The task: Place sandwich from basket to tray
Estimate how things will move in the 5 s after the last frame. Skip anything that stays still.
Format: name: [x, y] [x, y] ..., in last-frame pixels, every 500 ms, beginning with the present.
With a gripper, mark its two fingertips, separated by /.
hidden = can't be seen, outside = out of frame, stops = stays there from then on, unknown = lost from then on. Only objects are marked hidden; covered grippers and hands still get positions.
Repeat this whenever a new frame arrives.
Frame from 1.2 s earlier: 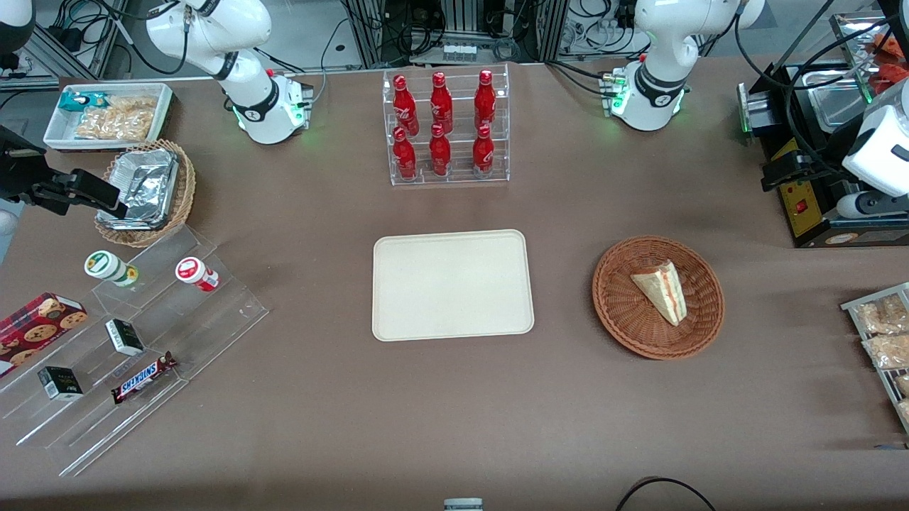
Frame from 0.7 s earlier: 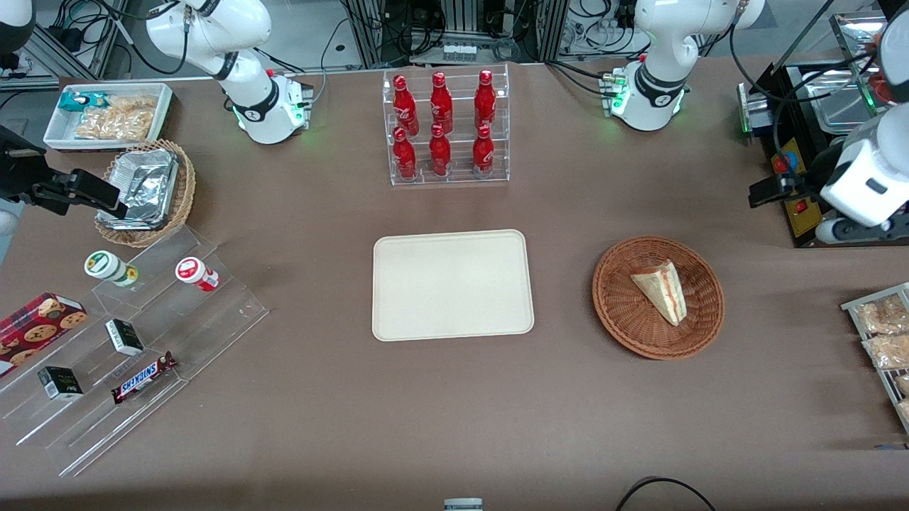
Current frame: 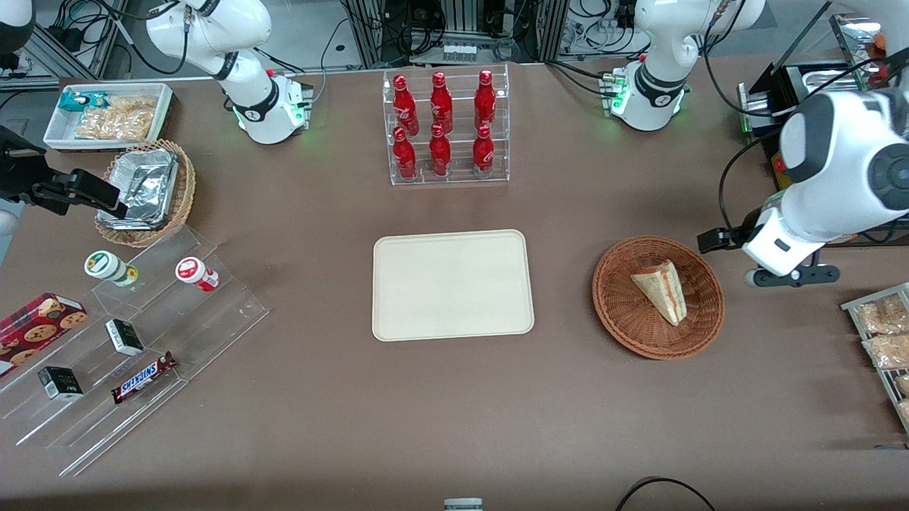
triangular sandwich: [662, 291] [662, 291] [662, 291] [662, 291] [662, 292] [664, 294] [657, 288] [623, 279] [568, 273] [508, 270] [475, 271]
gripper: [704, 249]/[751, 245] [675, 263]/[716, 255] [656, 272]/[689, 254] [651, 281]/[677, 257] [651, 286]/[676, 262] [656, 286]/[668, 273] [659, 277]/[664, 272] [623, 260]/[629, 258] [567, 251]/[573, 250] [507, 251]/[513, 250] [473, 252]/[479, 251]

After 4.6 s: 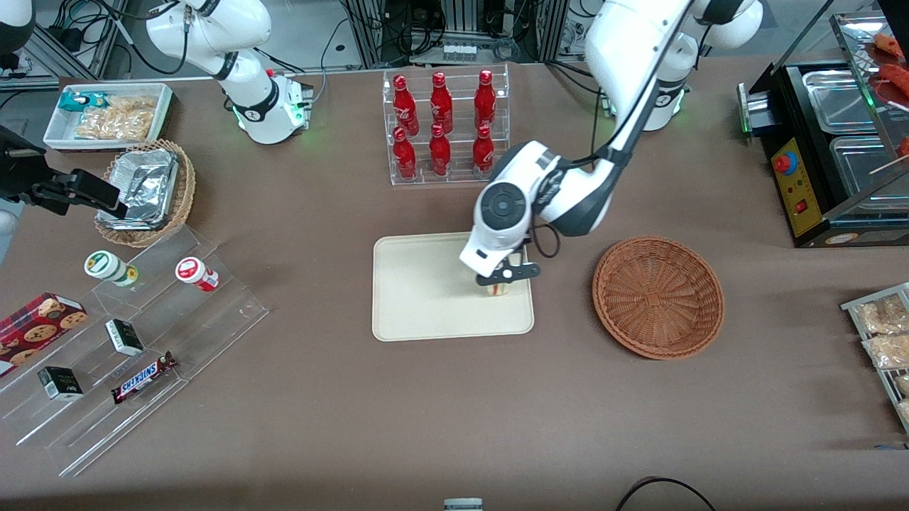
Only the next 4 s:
triangular sandwich: [494, 270] [469, 271] [464, 276] [460, 281] stops
gripper: [495, 251]/[501, 249] [470, 253]/[476, 252] [461, 263]/[466, 262] [455, 267]/[464, 265] [441, 264]/[478, 254] [495, 275]/[535, 262] [543, 272]/[586, 260] [628, 241]/[677, 235] [694, 206]/[748, 207]

